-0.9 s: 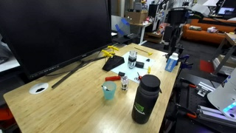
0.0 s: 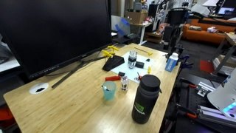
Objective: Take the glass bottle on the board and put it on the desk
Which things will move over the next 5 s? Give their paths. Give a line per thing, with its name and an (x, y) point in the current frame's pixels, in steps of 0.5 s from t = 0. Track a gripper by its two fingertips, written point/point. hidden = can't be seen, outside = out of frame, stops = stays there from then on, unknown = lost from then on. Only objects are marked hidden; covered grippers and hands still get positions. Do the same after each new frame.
gripper: (172, 47)/(165, 50) (159, 43)/(150, 46) (154, 45)/(145, 48) (154, 45)/(145, 48) (153, 46)/(144, 49) (149, 48)/(140, 50) (144, 52)/(135, 55) (140, 53)/(131, 57) (139, 54)/(130, 57) (138, 55)/(129, 57) (135, 56)/(130, 57)

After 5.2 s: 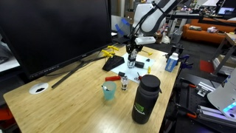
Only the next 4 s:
glass bottle with black band: (132, 59) (129, 57) (125, 55) (115, 53) (102, 57) (95, 64) stops
gripper: (135, 56)/(130, 57) (132, 56)/(127, 57) (129, 50)/(125, 52) (118, 46)/(114, 48) (104, 51)/(102, 55) (97, 59)/(95, 63) (97, 60)/(95, 64) (97, 55)/(92, 62) (101, 49)/(96, 56)

